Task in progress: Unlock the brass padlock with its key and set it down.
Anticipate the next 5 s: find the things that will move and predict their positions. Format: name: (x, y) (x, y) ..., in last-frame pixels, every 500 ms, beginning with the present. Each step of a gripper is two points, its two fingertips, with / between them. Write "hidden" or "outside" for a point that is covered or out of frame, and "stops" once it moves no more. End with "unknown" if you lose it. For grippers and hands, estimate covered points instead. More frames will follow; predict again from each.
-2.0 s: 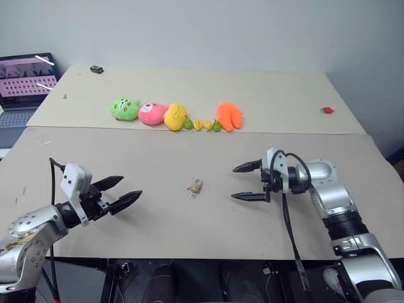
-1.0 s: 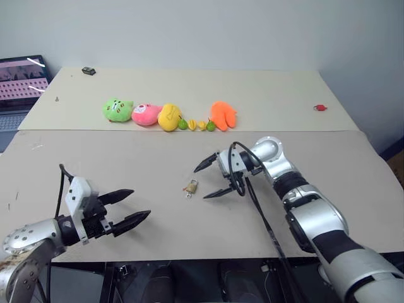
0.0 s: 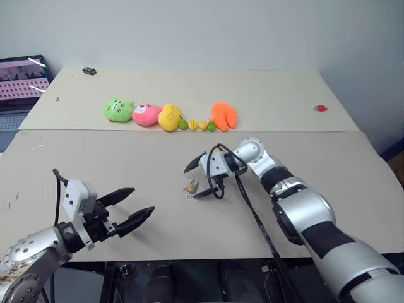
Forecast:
left gripper: (135, 189)/(155, 206) (135, 185)/(155, 203) (136, 186)/(158, 203) (139, 180)/(160, 197) (141, 174)/(162, 191) (141, 174)/(162, 191) (142, 170)/(163, 186) (145, 169)/(165, 184) (145, 167)/(165, 179) stops
right gripper: (184, 172)/(193, 197) (181, 174)/(190, 199) (179, 179)/(189, 203) (175, 185)/(189, 206) (170, 191)/(189, 210) (174, 183)/(192, 202) (186, 178)/(204, 194) (195, 178)/(217, 195) (183, 182)/(206, 200) (182, 180)/(203, 196) (185, 182)/(206, 199)

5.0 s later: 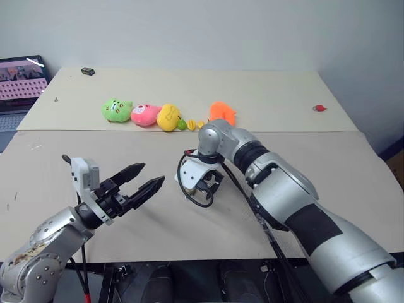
brass padlock: (192, 189) (193, 190) (201, 189) (216, 184) (222, 178) (216, 177) (213, 176) (214, 178) (219, 184) (223, 189) (220, 191)
small silver key: (186, 196) (186, 196) (194, 195) (209, 185) (214, 176) (209, 174) (207, 172) (208, 173) (211, 181) (214, 188) (210, 190)
left gripper: (145, 163)/(165, 176) (145, 163)/(165, 175) (147, 160)/(167, 172) (156, 157)/(174, 169) (164, 153)/(181, 164) (172, 149)/(187, 161) (181, 146)/(195, 160) (188, 150)/(200, 160) (195, 164)/(203, 164) (202, 178)/(206, 168) (200, 198)/(205, 187)
right gripper: (185, 182)/(206, 199) (188, 185)/(202, 196) (198, 185)/(206, 192) (215, 180)/(220, 190) (222, 174)/(222, 184) (217, 175)/(215, 183) (215, 174)/(212, 182) (216, 175)/(212, 183) (220, 180)/(218, 190) (224, 185)/(224, 196) (220, 186)/(221, 198)

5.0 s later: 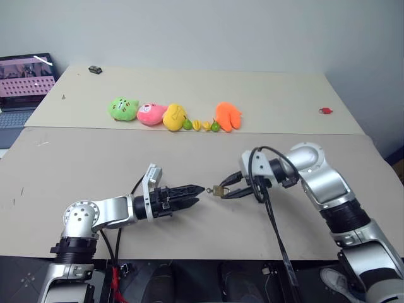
left gripper: (199, 199)/(205, 189) (202, 195)/(208, 186) (206, 190)/(212, 182) (211, 188)/(215, 183) (210, 188)/(213, 185) (205, 186)/(208, 184) (208, 190)/(210, 188) (208, 192)/(210, 191) (209, 190)/(211, 189) (210, 188)/(212, 187) (208, 192)/(211, 191)

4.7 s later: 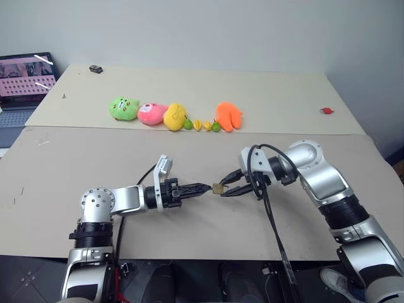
left gripper: (210, 189)/(212, 187) (208, 194)/(210, 192) (207, 197)/(208, 196) (207, 194)/(209, 193) (208, 190)/(210, 189) (210, 189)/(212, 188) (213, 188)/(214, 188) (214, 187)/(216, 187) (215, 188)/(218, 185) (218, 188)/(221, 185) (220, 187)/(222, 185)

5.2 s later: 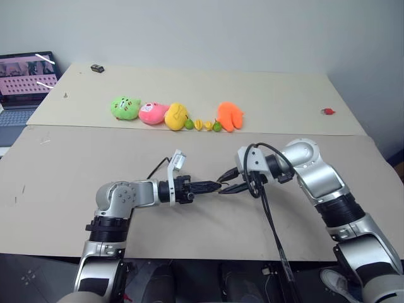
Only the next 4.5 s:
brass padlock: (218, 186) (213, 182) (209, 178) (215, 169) (220, 170) (220, 169) (219, 172) (200, 194) (187, 194) (185, 193)
left gripper: (220, 186)/(222, 184) (215, 182)/(217, 181) (211, 178)/(212, 177) (215, 169)/(216, 167) (220, 169)/(221, 167) (220, 167)/(222, 165) (218, 169)/(220, 166) (200, 191)/(202, 189) (192, 187)/(194, 184) (140, 155)/(152, 158)
right gripper: (217, 181)/(218, 193) (225, 170)/(225, 180) (234, 159)/(233, 167) (226, 157)/(225, 160) (221, 162)/(220, 164) (225, 163)/(224, 165) (228, 166)/(227, 168) (233, 170)/(232, 172) (232, 174)/(232, 175) (234, 163)/(234, 165)

